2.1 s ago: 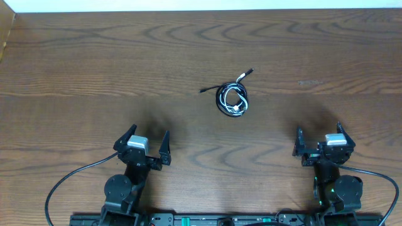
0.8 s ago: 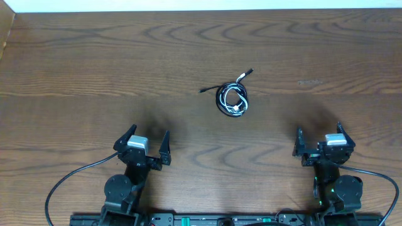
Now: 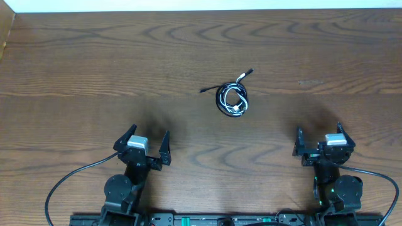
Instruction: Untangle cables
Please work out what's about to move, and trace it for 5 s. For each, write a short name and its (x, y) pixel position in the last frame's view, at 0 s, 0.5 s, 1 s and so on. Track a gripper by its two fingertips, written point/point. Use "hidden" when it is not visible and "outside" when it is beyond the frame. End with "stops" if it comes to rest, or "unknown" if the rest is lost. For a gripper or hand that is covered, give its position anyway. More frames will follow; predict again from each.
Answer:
robot's left gripper: (136, 126)/(168, 132) (136, 126)/(168, 132) (136, 126)/(168, 132) (136, 126)/(168, 132) (136, 126)/(167, 132) (136, 126)/(167, 132) (138, 129)/(168, 134) (137, 121)/(168, 124) (143, 108)/(174, 111) (135, 130)/(168, 130) (151, 99)/(183, 101)

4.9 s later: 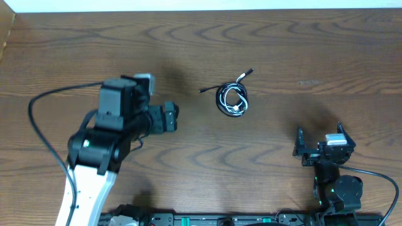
white cable: (234, 98) (234, 98) (234, 98) (234, 98) (232, 114) (236, 126) (242, 134) (243, 130) (247, 135) (254, 141) (259, 143)
black cable: (231, 98) (231, 98) (231, 98) (231, 98) (231, 114) (234, 125) (241, 134) (243, 130) (247, 134) (254, 140) (259, 141)
black cable: (232, 99) (232, 99) (232, 99) (232, 99) (232, 114) (236, 126) (242, 134) (243, 131) (247, 135) (253, 142) (258, 143)
robot's left gripper: (147, 106)/(179, 107) (178, 77)/(207, 86) (204, 87)/(228, 99) (213, 89)/(231, 98) (227, 102)/(228, 102) (226, 127)/(227, 127) (230, 128)/(231, 129) (232, 119)/(233, 120) (242, 127)/(243, 128) (250, 132)/(250, 132) (259, 131)/(260, 131)
robot's right gripper: (300, 126)/(336, 124) (300, 126)/(337, 124) (300, 126)/(336, 124) (300, 126)/(336, 124) (300, 126)/(336, 124) (300, 126)/(336, 124) (299, 127)/(336, 124) (293, 131)/(327, 128) (277, 135)/(307, 127) (273, 131)/(288, 127) (273, 138)/(286, 137)

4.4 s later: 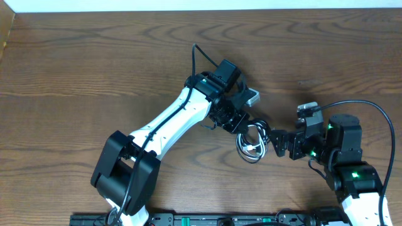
white cable: (252, 141) (258, 142) (263, 144) (260, 140) (267, 137) (270, 137) (271, 137) (271, 137) (264, 128) (248, 118) (241, 116)
black cable: (252, 139) (258, 141) (263, 142) (263, 137) (271, 133) (274, 134) (274, 134) (274, 134) (267, 126) (244, 126) (233, 131)
black cable: (252, 141) (257, 143) (262, 144) (258, 139) (267, 138) (271, 138) (271, 138) (271, 138) (264, 130) (248, 120) (241, 117)
robot's left gripper: (247, 131)/(248, 131) (259, 131)/(259, 131) (263, 131)/(263, 131) (252, 126)/(253, 127) (234, 119)/(246, 125) (238, 126)/(255, 139) (252, 123)/(264, 143) (253, 129)/(260, 140) (243, 126)/(243, 126) (238, 98)/(239, 99) (239, 90)/(240, 91)
robot's right gripper: (269, 132)/(293, 126) (273, 136)/(287, 134) (280, 136)/(281, 136) (286, 136)/(286, 136) (292, 136)/(299, 136) (291, 134)/(311, 138) (298, 137)/(326, 148) (299, 138)/(327, 149) (297, 129)/(318, 137) (274, 121)/(292, 124) (254, 133)/(272, 132)

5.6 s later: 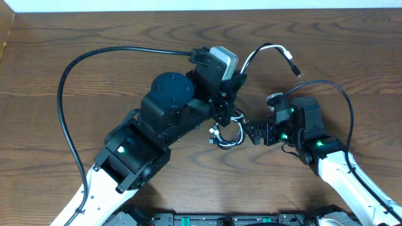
white cable: (240, 107) (241, 105) (223, 112) (212, 116) (211, 115) (211, 114) (210, 114) (210, 114) (210, 114) (214, 121) (216, 117)
black cable: (229, 128) (227, 127) (226, 124) (225, 122) (227, 124) (227, 124) (227, 124) (227, 124) (230, 126) (231, 130) (226, 119)
black cable: (241, 108) (242, 106) (222, 112) (210, 115) (210, 115) (209, 114) (209, 114) (209, 114) (209, 114) (211, 120) (212, 119)
robot's left gripper: (243, 74)/(245, 75) (253, 75)/(254, 76) (202, 49)/(206, 50) (190, 94)/(209, 98) (218, 120)/(232, 128) (226, 129)/(239, 137) (230, 122)/(247, 135) (229, 119)/(247, 131) (229, 128)/(243, 134) (240, 142)/(241, 142) (238, 119)/(239, 119)
robot's right gripper: (244, 126)/(265, 121) (239, 125)/(257, 118) (240, 132)/(258, 127) (242, 135)/(260, 130) (258, 138)/(281, 138) (263, 137)/(288, 140) (263, 137)/(288, 139) (280, 145)/(306, 152) (283, 144)/(310, 152) (278, 141)/(307, 149) (245, 135)/(267, 129)

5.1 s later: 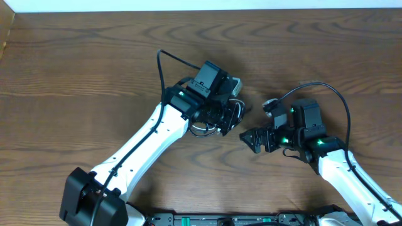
white cable: (217, 116) (216, 117) (218, 119) (221, 123) (225, 127) (229, 131) (217, 134) (208, 132) (192, 123) (195, 129) (197, 131)
black cable: (225, 117) (224, 119) (225, 120) (228, 121) (231, 121) (235, 121) (232, 120) (229, 118) (209, 102) (226, 111) (231, 116)
black cable: (212, 119) (210, 121) (211, 122) (213, 125) (214, 127) (214, 130) (209, 128) (205, 125) (191, 117) (198, 124) (202, 127)
robot's left gripper: (236, 120)/(237, 121) (229, 125)/(230, 125) (229, 125)/(230, 125) (237, 127)/(238, 127) (235, 128)/(236, 128) (214, 130)/(215, 130) (212, 127)/(213, 127) (230, 114)/(231, 114) (200, 79)/(201, 79) (239, 106)/(239, 106) (247, 116)/(248, 116)
robot's right gripper: (241, 136)/(261, 128) (235, 131)/(247, 121) (240, 116)/(248, 121) (241, 114)/(242, 116) (244, 119)/(244, 119) (277, 122)/(277, 122) (277, 121)/(285, 126) (267, 130)/(279, 134) (268, 130)/(280, 135) (256, 125)/(276, 125) (247, 110)/(258, 100)

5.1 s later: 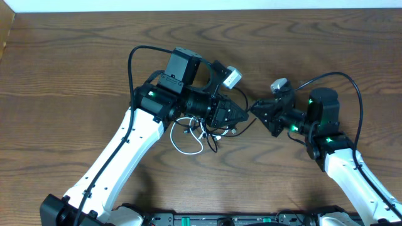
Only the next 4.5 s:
white cable: (197, 131) (204, 134) (215, 134) (216, 132) (208, 126) (200, 119) (194, 114) (194, 114) (194, 114) (204, 114)
black cable: (231, 117) (250, 121) (258, 121) (267, 118) (304, 107) (341, 96) (371, 89) (379, 106) (382, 114) (380, 113)
black cable: (202, 127) (204, 130) (212, 131) (211, 133) (204, 130) (196, 127) (191, 125) (192, 125) (192, 125) (205, 120)
robot's left gripper: (247, 116)/(247, 117) (205, 112)/(220, 118) (214, 121)/(228, 126) (195, 131)/(196, 131) (147, 126)/(148, 126) (151, 101)/(152, 101) (164, 103)/(165, 103) (167, 106)/(169, 105) (172, 106)/(173, 106) (216, 87)/(217, 87)
robot's right gripper: (251, 108)/(254, 105) (289, 138)/(289, 138) (296, 138)/(296, 138) (306, 128)/(306, 128) (388, 63)/(388, 63) (382, 73)/(382, 73) (389, 77)/(389, 77) outside (397, 79)/outside (328, 83)/(351, 91)

